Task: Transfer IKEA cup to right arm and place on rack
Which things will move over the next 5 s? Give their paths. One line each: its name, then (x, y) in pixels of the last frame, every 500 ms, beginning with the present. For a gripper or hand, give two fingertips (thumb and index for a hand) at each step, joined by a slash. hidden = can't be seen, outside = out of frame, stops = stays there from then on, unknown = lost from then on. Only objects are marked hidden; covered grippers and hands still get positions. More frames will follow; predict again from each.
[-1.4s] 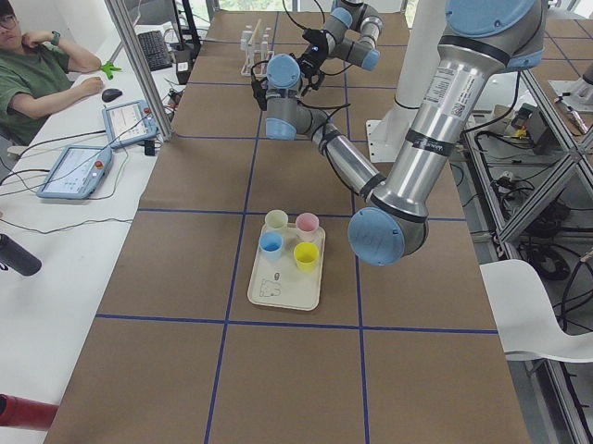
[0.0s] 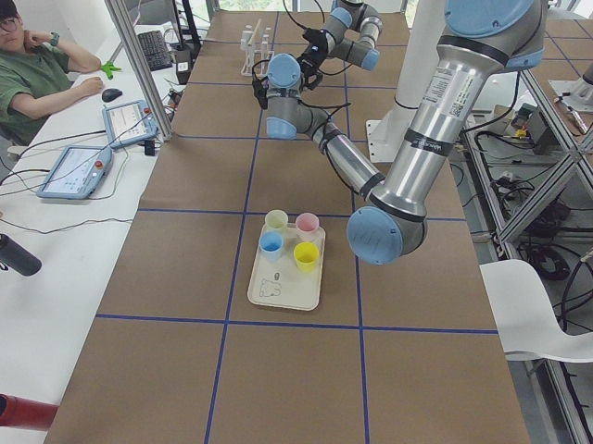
light blue cup: hidden hidden hidden (272, 67) (266, 49) (263, 34) (266, 23) (270, 13) (267, 20) (264, 26) (261, 31)
robot's left gripper: (292, 94)/(292, 93) (295, 104)/(287, 81) (282, 127)/(276, 100) (268, 163)/(268, 135) (258, 203)/(263, 176) (254, 228)/(262, 202) (245, 256)/(257, 228) (242, 268)/(254, 239) stops
robot's right gripper: (297, 95)/(282, 85) (296, 94)/(281, 85) (289, 90)/(275, 80) (280, 81)/(267, 70) (273, 61)/(262, 48) (270, 38)/(258, 26) (272, 14)/(258, 7) (275, 7)/(262, 5) (278, 10)/(266, 11) (270, 18)/(258, 19) (265, 21)/(254, 23)

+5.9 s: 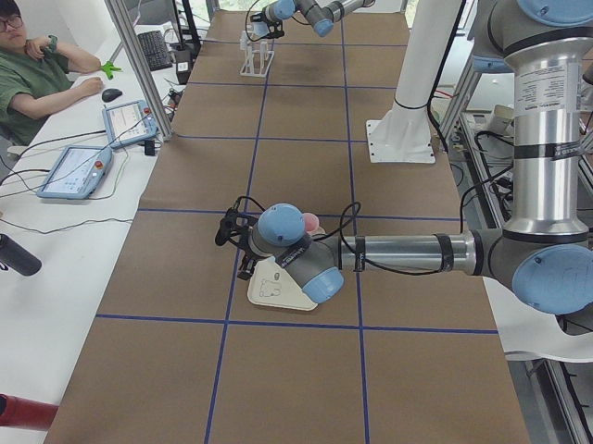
light blue cup: (260, 30) (262, 30) (263, 31) (265, 32) (266, 34) (265, 37) (265, 41) stops
robot's right gripper: (265, 19)/(254, 21) (268, 20)/(256, 22) (268, 21)/(257, 23) (272, 24)/(260, 26) (272, 24)/(261, 27) (273, 25)/(260, 28) (274, 25)/(258, 28) (271, 28)/(255, 27) (276, 46)/(260, 35) (282, 70)/(269, 55) (286, 80)/(276, 66)

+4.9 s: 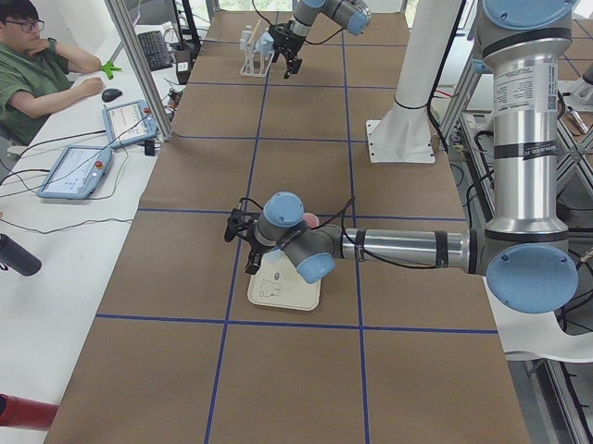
light blue cup: (271, 245) (271, 245) (271, 245) (270, 245) (270, 245) (269, 244) (266, 241) (258, 234) (252, 228) hidden hidden
robot's left gripper: (249, 267)/(256, 240) (256, 263)/(262, 238) (262, 259)/(266, 241) (264, 256)/(266, 245) (265, 254)/(266, 249) (265, 254)/(266, 249) (265, 251)/(266, 251) (257, 250)/(257, 250) (251, 234)/(251, 234) (253, 190)/(253, 189) (253, 138)/(253, 137)
robot's right gripper: (286, 79)/(274, 64) (289, 83)/(279, 69) (289, 84)/(279, 70) (289, 85)/(279, 71) (288, 85)/(278, 71) (288, 85)/(278, 70) (288, 85)/(278, 71) (287, 85)/(277, 71) (280, 87)/(270, 72) (271, 89)/(259, 75) (257, 104)/(244, 93)

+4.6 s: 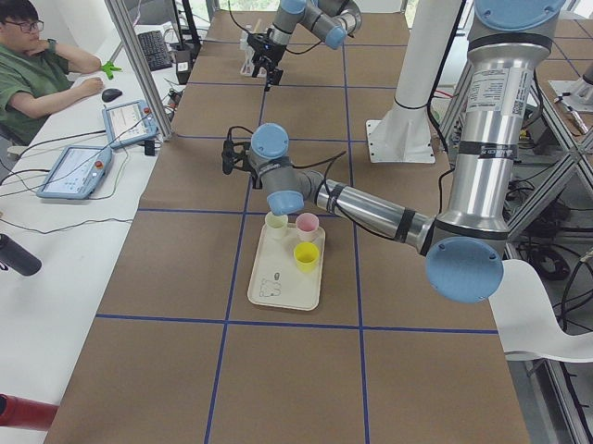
robot's left gripper: (254, 175)/(254, 175) (252, 126)/(252, 125) (253, 98)/(253, 97) (258, 95)/(257, 94) (261, 93)/(261, 93) (267, 95)/(266, 94) stops
robot's right gripper: (267, 91)/(255, 78) (258, 107)/(244, 95) (270, 112)/(252, 103) (277, 108)/(256, 100) (282, 105)/(260, 97) (283, 103)/(261, 94) stops

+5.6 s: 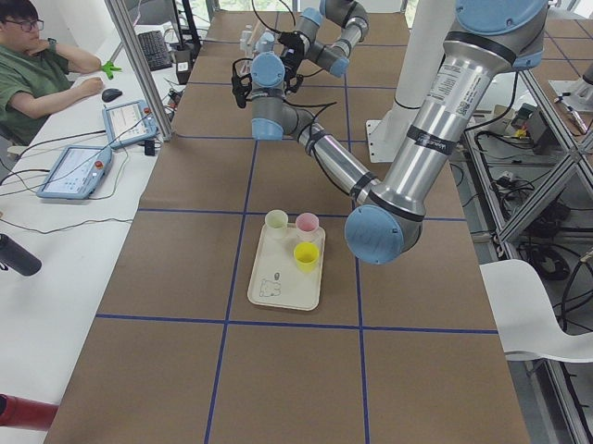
light blue cup: hidden hidden hidden hidden hidden hidden hidden (231, 31) (240, 29) (250, 27) (257, 27)
robot's left gripper: (270, 98)/(270, 97) (271, 98)/(270, 97) (271, 96)/(271, 94) (271, 107)/(267, 83) (262, 122)/(259, 94) (247, 154)/(248, 126) (242, 187)/(247, 160) (242, 198)/(247, 171) stops
robot's right gripper: (282, 100)/(263, 91) (280, 100)/(264, 92) (279, 100)/(263, 92) (278, 99)/(262, 91) (263, 93)/(248, 85) (246, 80)/(233, 70) (237, 59)/(224, 48) (238, 33)/(224, 24) (246, 19)/(233, 13) (258, 15)/(246, 11) (267, 21)/(255, 20)

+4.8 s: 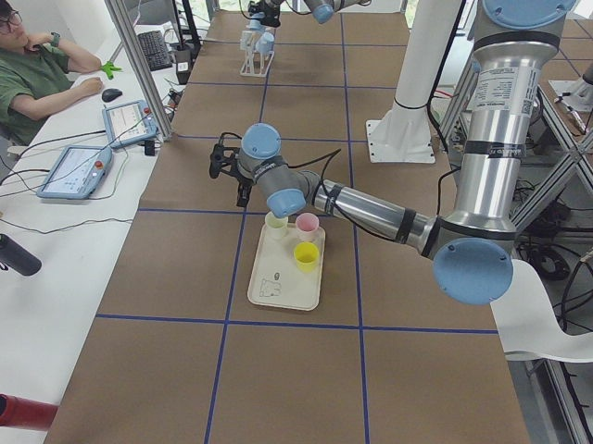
light blue cup: (255, 26) (260, 29) (263, 32) (263, 36) (263, 41) (263, 45) (264, 49) stops
hand on the left: (28, 43)/(31, 49) (29, 40)/(26, 40) (33, 36)/(26, 32) (42, 30)/(34, 25) (51, 25)/(42, 18) (54, 22)/(44, 15) (39, 31)/(27, 28) (38, 25)/(28, 21) (43, 20)/(32, 14) (49, 20)/(35, 13) (50, 20)/(34, 13)
robot's left gripper: (240, 201)/(245, 174) (240, 201)/(245, 174) (240, 201)/(245, 174) (241, 201)/(246, 174) (241, 201)/(246, 174) (240, 201)/(246, 174) (240, 201)/(245, 174) (242, 205)/(247, 177) (245, 208)/(250, 181) (251, 221)/(255, 195) (262, 230)/(266, 205)
robot's right gripper: (264, 18)/(251, 16) (269, 22)/(257, 21) (270, 23)/(258, 24) (270, 27)/(259, 28) (270, 30)/(259, 31) (271, 32)/(259, 34) (273, 32)/(257, 35) (267, 34)/(251, 35) (266, 44)/(249, 39) (270, 57)/(254, 44) (270, 69)/(256, 54)

